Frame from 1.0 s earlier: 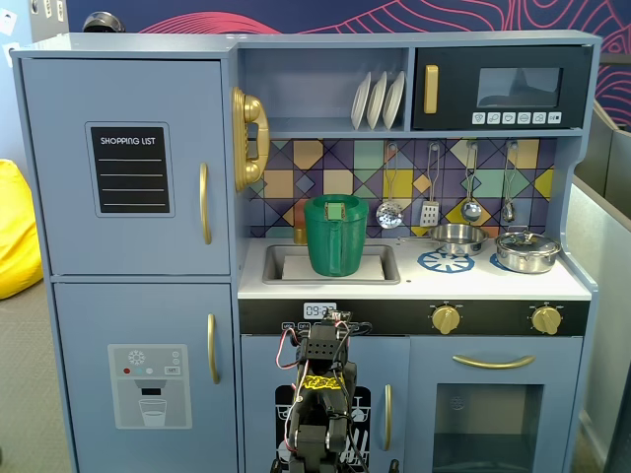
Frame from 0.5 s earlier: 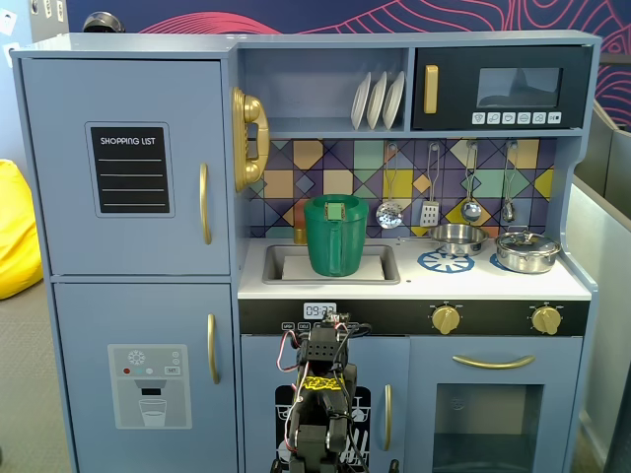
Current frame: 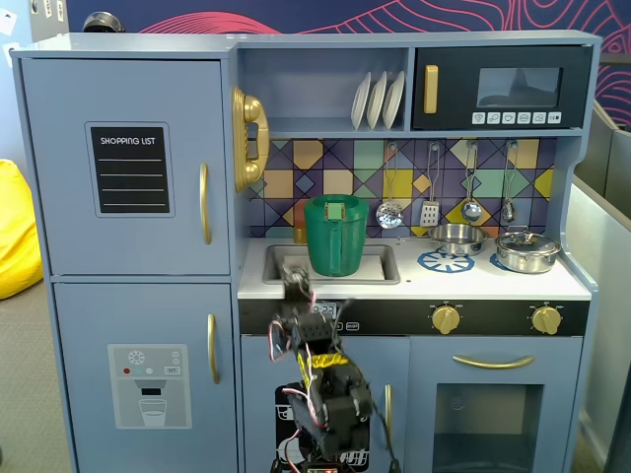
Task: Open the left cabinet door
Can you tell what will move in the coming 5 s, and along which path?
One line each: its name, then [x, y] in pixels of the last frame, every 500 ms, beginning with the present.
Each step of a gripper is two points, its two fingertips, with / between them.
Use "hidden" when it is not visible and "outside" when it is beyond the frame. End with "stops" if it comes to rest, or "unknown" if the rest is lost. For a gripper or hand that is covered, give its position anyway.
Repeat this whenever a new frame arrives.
blue cabinet door with shopping list: [131, 168] [131, 168] [131, 168] [130, 170] [125, 174] [125, 174] [121, 177] [100, 184] [83, 189] stops
gripper: [298, 343]/[291, 344] [235, 232]/[212, 238] [221, 210]/[196, 216] [181, 213]/[160, 225] [195, 214]/[177, 226] [252, 210]/[233, 217] [233, 208]/[217, 215] [163, 211]/[151, 222] [297, 268]/[285, 270] [338, 402]/[330, 401] [337, 426]/[337, 425]

